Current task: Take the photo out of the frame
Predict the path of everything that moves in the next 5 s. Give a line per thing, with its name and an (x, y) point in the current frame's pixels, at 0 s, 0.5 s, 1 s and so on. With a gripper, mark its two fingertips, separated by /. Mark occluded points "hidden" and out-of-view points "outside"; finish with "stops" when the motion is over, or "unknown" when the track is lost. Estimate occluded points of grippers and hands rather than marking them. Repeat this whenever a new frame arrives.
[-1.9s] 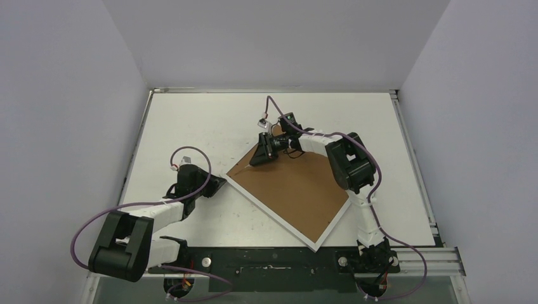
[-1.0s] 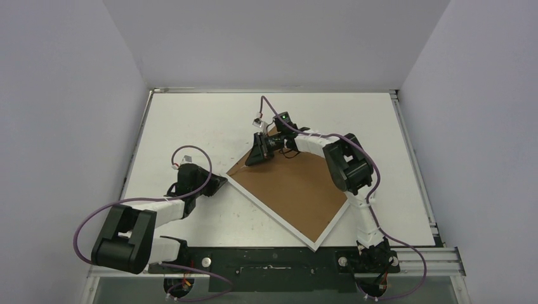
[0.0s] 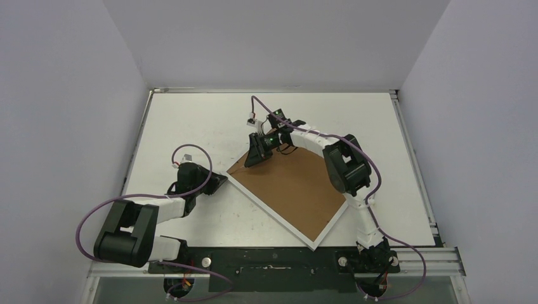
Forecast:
robot's right gripper: (244, 167)/(246, 166) (242, 167)/(244, 166) (241, 175)/(243, 174) (239, 175)/(241, 173) (239, 177)/(241, 174) (240, 177)/(241, 174) (236, 173)/(238, 170) (247, 174)/(249, 172) stops

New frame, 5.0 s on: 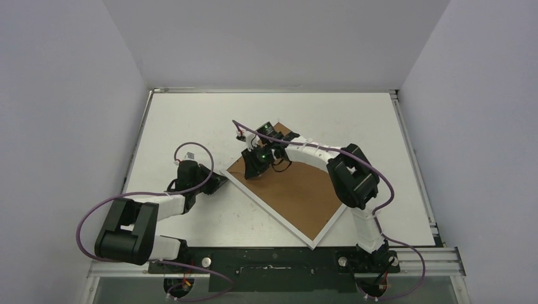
thin clear-handled screwdriver: (245, 175) (244, 176) (242, 176) (242, 179) (240, 181) (241, 177) (249, 172) (266, 171) (262, 170) (257, 173) (253, 175)
robot's left gripper: (226, 178)/(227, 178) (226, 178)/(226, 178) (226, 178)/(226, 177) (226, 179)/(226, 178) (226, 179)/(226, 178) (225, 179)/(226, 179) (216, 160)/(218, 158) (212, 159)/(220, 157) (221, 161)/(230, 160) (226, 165)/(231, 165) (226, 171)/(231, 171)
robot's right gripper: (246, 178)/(248, 176) (245, 181)/(247, 179) (244, 181)/(246, 178) (243, 183)/(245, 179) (242, 184)/(243, 179) (242, 183)/(243, 179) (246, 169)/(248, 167) (265, 173)/(267, 173) (259, 171)/(261, 172) (254, 176)/(256, 177) (251, 177)/(253, 178)

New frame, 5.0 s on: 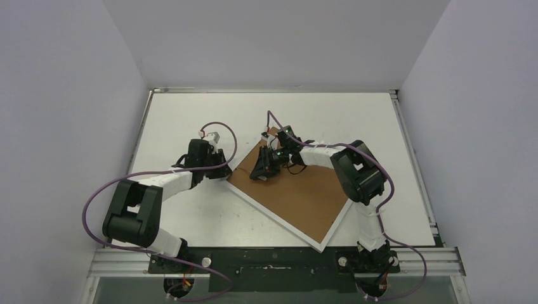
robot's left gripper: (226, 172)/(231, 171) (227, 170)/(233, 169) (229, 167)/(232, 166) (227, 167)/(229, 166) (228, 168)/(230, 167) (228, 166)/(230, 166) (228, 166)/(230, 166) (229, 167)/(231, 166) (229, 166)/(231, 165) stops

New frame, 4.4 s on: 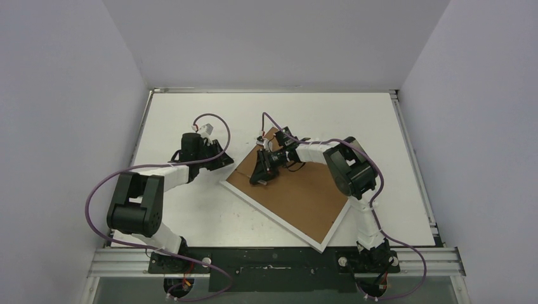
thin clear-handled screwdriver: (252, 178) (252, 177) (252, 177) (251, 175) (249, 173) (247, 172) (246, 171) (245, 169) (246, 168) stops
robot's left gripper: (229, 161)/(233, 160) (232, 163)/(234, 162) (234, 162)/(235, 162) (235, 163)/(236, 162) (226, 157)/(230, 155) (227, 164)/(229, 163) (228, 163)/(229, 163) (227, 163)/(228, 163) (230, 163)/(231, 163) (234, 165)/(235, 165) (236, 170)/(237, 170)
robot's right gripper: (251, 182)/(253, 183) (251, 181)/(253, 182) (250, 180)/(252, 181) (248, 180)/(250, 181) (246, 176)/(248, 177) (246, 176)/(248, 177) (245, 174)/(247, 176) (242, 172)/(244, 173) (242, 168)/(244, 170) (244, 167)/(246, 170) (246, 167)/(249, 169)

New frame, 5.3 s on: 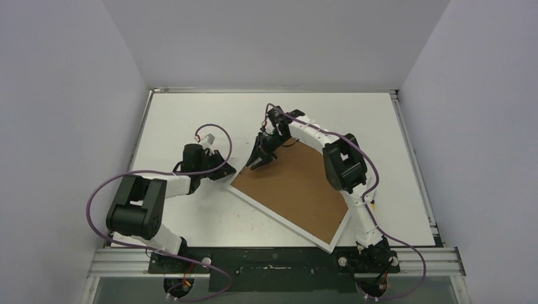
thin clear-handled screwdriver: (250, 165) (255, 164) (262, 163) (270, 169) (271, 178) (269, 180) (272, 174) stops
robot's left gripper: (235, 171)/(236, 170) (230, 167)/(234, 166) (227, 161)/(234, 160) (245, 167)/(256, 178) (256, 176)/(262, 191) (258, 180)/(259, 183) (263, 178)/(263, 179) (266, 182)/(266, 183) stops
robot's right gripper: (247, 166)/(249, 168) (249, 160)/(251, 162) (261, 168)/(264, 168) (270, 171)/(273, 171) (267, 182)/(269, 181) (264, 187)/(266, 187) (265, 179)/(275, 176) (268, 176)/(276, 173) (267, 178)/(273, 176) stops

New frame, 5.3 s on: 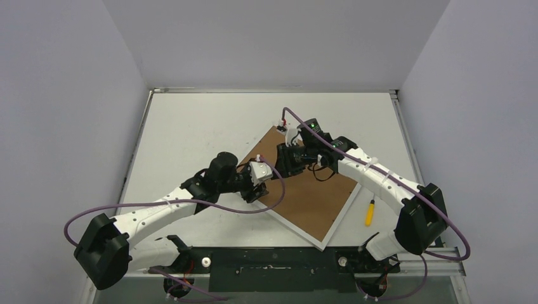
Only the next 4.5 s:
white picture frame with brown backing: (296, 182) (296, 182) (296, 182) (296, 182) (293, 181) (287, 180) (291, 182) (291, 182) (291, 182) (276, 175)
thin clear-handled screwdriver: (277, 175) (307, 162) (325, 157) (325, 159) (318, 162) (304, 167) (312, 172) (352, 173) (360, 177) (345, 159)
robot's left gripper: (264, 178)/(268, 191) (233, 157)/(254, 164) (233, 157)/(250, 159) (239, 153)/(249, 155) (243, 153)/(246, 153) (225, 166)/(226, 165) (222, 169)/(229, 165) (225, 166)/(233, 163) (216, 166)/(224, 162) (206, 178)/(213, 173)
robot's right gripper: (272, 177)/(275, 176) (307, 160)/(311, 159) (323, 156)/(327, 156) (322, 159)/(326, 159) (318, 160)/(321, 161) (299, 167)/(303, 167) (311, 165)/(314, 165) (361, 165)/(365, 167) (363, 180)/(367, 182) (341, 160)/(345, 162)

